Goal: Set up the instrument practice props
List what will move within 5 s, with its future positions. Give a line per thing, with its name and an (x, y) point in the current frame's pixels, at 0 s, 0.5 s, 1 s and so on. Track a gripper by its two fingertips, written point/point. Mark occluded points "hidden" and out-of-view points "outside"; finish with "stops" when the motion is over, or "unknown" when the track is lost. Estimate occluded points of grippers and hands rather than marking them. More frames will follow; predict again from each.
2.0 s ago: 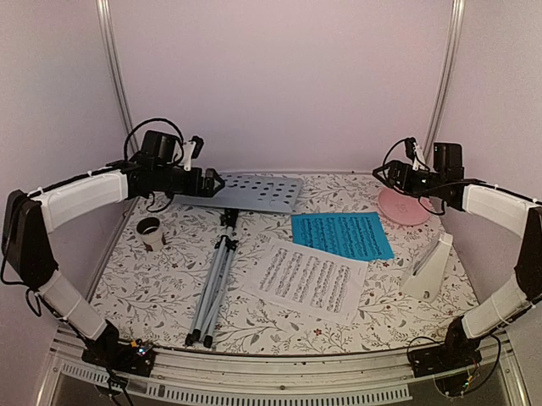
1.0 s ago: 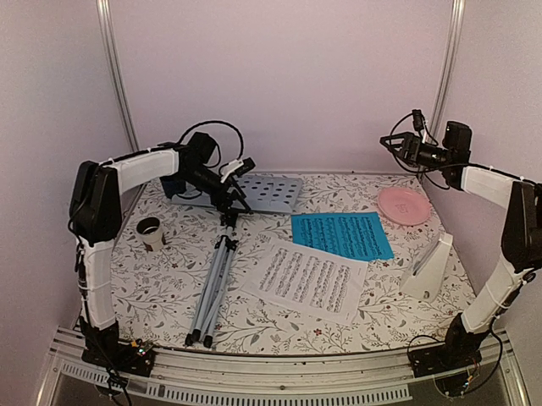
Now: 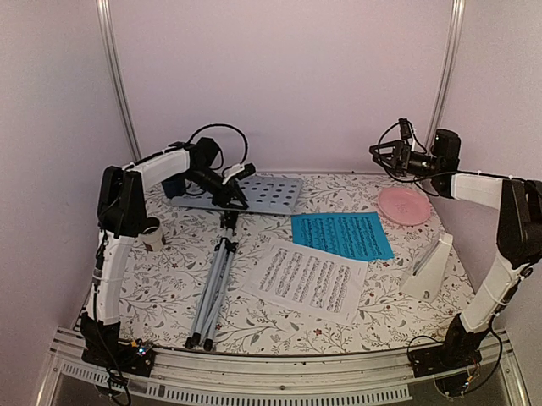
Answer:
light blue music stand: (228, 232) (236, 235) (237, 229) (249, 196) (265, 166) (281, 159) (297, 153) (303, 147) (298, 138) (303, 122) (326, 96)
robot's left gripper: (246, 203)/(247, 208) (251, 209)/(251, 209) (253, 196)/(253, 196) (263, 166)/(263, 166) (271, 159)/(271, 159) (281, 160)/(281, 160) (296, 163)/(296, 164) (299, 162)/(299, 163) (294, 133)/(295, 156) (184, 68)/(220, 114) (222, 161)/(242, 181)
robot's right gripper: (371, 150)/(374, 158) (370, 151)/(373, 160) (367, 159)/(370, 168) (366, 169)/(368, 176) (363, 166)/(355, 168) (344, 156)/(341, 154) (305, 170)/(298, 164) (283, 177)/(276, 173) (278, 169)/(276, 168) (285, 148)/(285, 148) (305, 105)/(307, 104)

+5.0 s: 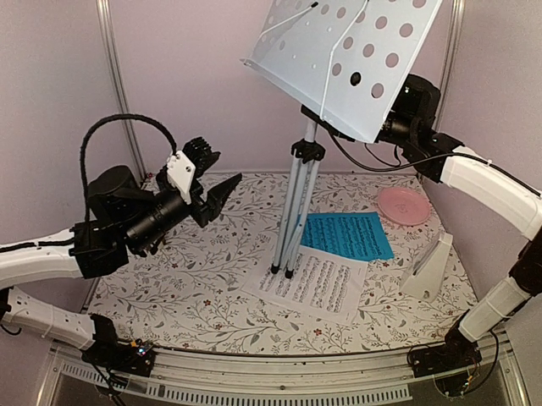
light blue music stand: (326, 96) (323, 96) (324, 95) (321, 96) (323, 92) (323, 90) (317, 90) (308, 92) (302, 90) (300, 95) (310, 87)
robot's left gripper: (220, 156)/(240, 177) (264, 209)/(275, 222) (281, 179)/(296, 190) (289, 177)/(305, 188) (297, 179)/(302, 184) (290, 173)/(294, 177) (277, 172)/(281, 177) (268, 174)/(271, 179) (263, 173)/(266, 178) (261, 180)/(264, 185) (245, 197)/(247, 199)
robot's right gripper: (304, 106)/(306, 104) (307, 106)/(310, 105) (310, 106)/(315, 105) (310, 107)/(315, 106) (313, 104)/(318, 104) (316, 99)/(322, 98) (312, 93)/(318, 92) (304, 90)/(310, 89) (298, 86)/(304, 85) (299, 87)/(305, 86) (306, 71)/(312, 69)

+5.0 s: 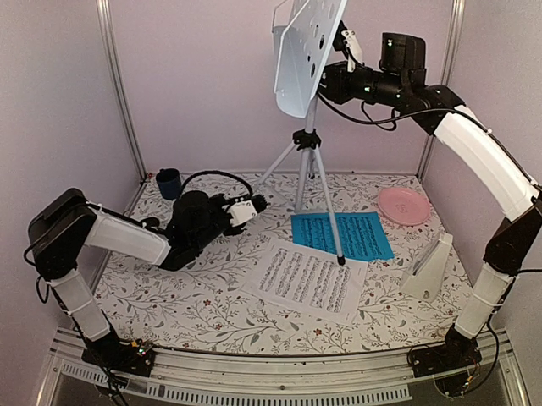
light blue music stand: (310, 87) (319, 66) (320, 68) (314, 83) (313, 97) (302, 105) (298, 108) (296, 112) (284, 117) (250, 111) (218, 112)
robot's left gripper: (245, 197)/(247, 199) (237, 212)/(241, 224) (253, 210)/(262, 233) (243, 144)/(247, 162) (259, 116)/(256, 132) (290, 126)/(287, 139) (302, 135)/(299, 142) (301, 139)/(299, 143) (288, 146)/(287, 150) (257, 141)/(257, 144) (228, 142)/(228, 146)
robot's right gripper: (306, 71)/(312, 69) (318, 29)/(324, 28) (313, 36)/(318, 34) (303, 58)/(303, 56) (305, 74)/(299, 70) (289, 90)/(282, 87) (286, 97)/(279, 93) (284, 100)/(275, 96) (291, 79)/(278, 72) (304, 78)/(304, 77) (311, 91)/(317, 93)

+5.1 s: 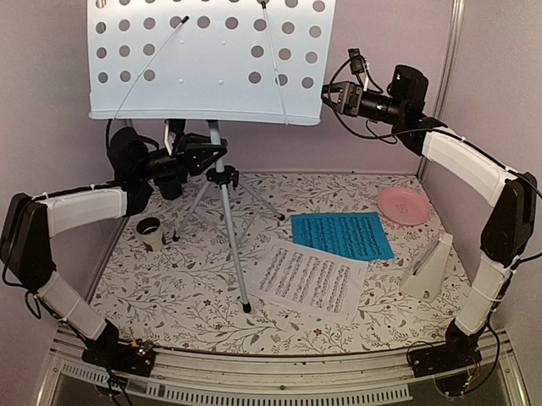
light blue music stand: (213, 113) (206, 120) (207, 122) (212, 118) (216, 117) (221, 116) stops
robot's left gripper: (225, 143)/(224, 147) (219, 155)/(218, 159) (218, 156)/(217, 160) (223, 153)/(223, 157) (231, 152)/(231, 156) (232, 150)/(232, 158) (218, 162)/(222, 174) (200, 182)/(209, 197) (253, 238)/(263, 263) (315, 271)/(320, 293) (324, 285)/(327, 306)
robot's right gripper: (312, 92)/(317, 94) (320, 98)/(326, 101) (324, 108)/(331, 110) (327, 105)/(333, 107) (329, 103)/(336, 105) (330, 107)/(336, 109) (333, 120)/(342, 124) (345, 151)/(360, 155) (347, 201)/(364, 203) (356, 251)/(372, 252) (360, 255)/(374, 257)

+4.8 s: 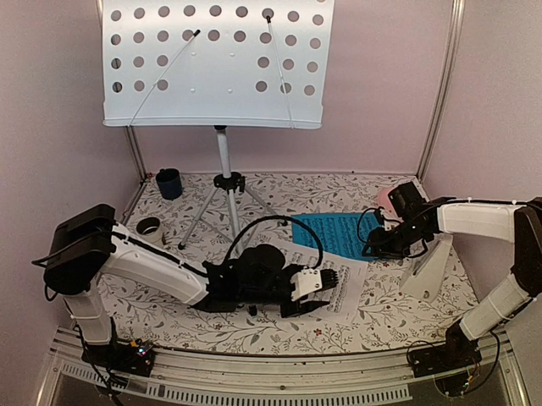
white sheet music: (306, 280) (306, 280) (306, 280) (304, 281) (303, 282) (303, 282) (304, 281) (308, 277) (315, 258) (327, 235) (331, 240)
robot's left gripper: (324, 282)/(327, 304) (323, 289)/(325, 310) (324, 291)/(326, 311) (322, 306)/(323, 322) (325, 308)/(325, 322) (324, 294)/(325, 303) (315, 301)/(317, 308) (318, 301)/(319, 308) (327, 258)/(332, 280) (317, 214)/(327, 245) (313, 192)/(323, 230)
robot's right gripper: (363, 254)/(378, 255) (357, 257)/(371, 259) (360, 261)/(375, 263) (356, 262)/(367, 264) (356, 262)/(368, 266) (357, 261)/(368, 264) (357, 261)/(365, 265) (359, 261)/(359, 261) (363, 222)/(363, 222) (370, 194)/(370, 194) (362, 220)/(362, 220)

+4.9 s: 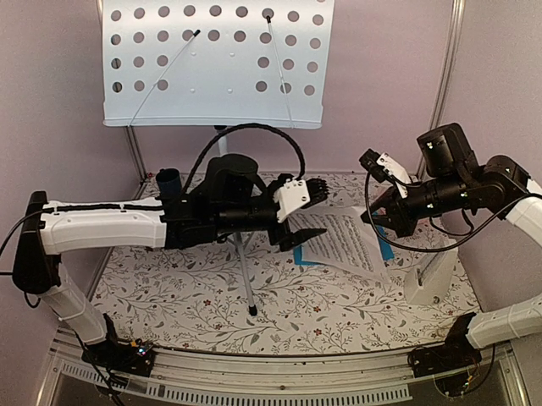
light blue music stand: (221, 116) (221, 116) (221, 116) (221, 116) (221, 116) (221, 116) (221, 116) (224, 115) (241, 112) (252, 110) (253, 110)
white sheet music: (332, 239) (328, 243) (318, 225) (303, 195) (304, 178) (310, 159) (326, 153) (330, 151) (335, 150) (331, 151) (322, 132)
blue sheet music: (341, 236) (341, 236) (341, 236) (341, 236) (341, 236) (341, 236) (341, 236) (341, 236) (347, 238) (352, 240) (352, 240)
robot's left gripper: (313, 192)/(323, 231) (323, 220)/(324, 231) (301, 217)/(301, 217) (271, 194)/(271, 194) (262, 183)/(262, 183) (239, 189)/(245, 205) (221, 207)/(245, 214) (229, 207)/(255, 211) (249, 200)/(272, 204) (257, 197)/(280, 203) (242, 204)/(262, 220)
robot's right gripper: (362, 218)/(362, 218) (365, 208)/(365, 207) (362, 188)/(381, 163) (355, 193)/(372, 174) (339, 198)/(342, 183) (351, 166)/(351, 166) (359, 163)/(359, 163) (363, 161)/(363, 161) (367, 161)/(367, 161) (359, 166)/(359, 166) (367, 150)/(367, 150)

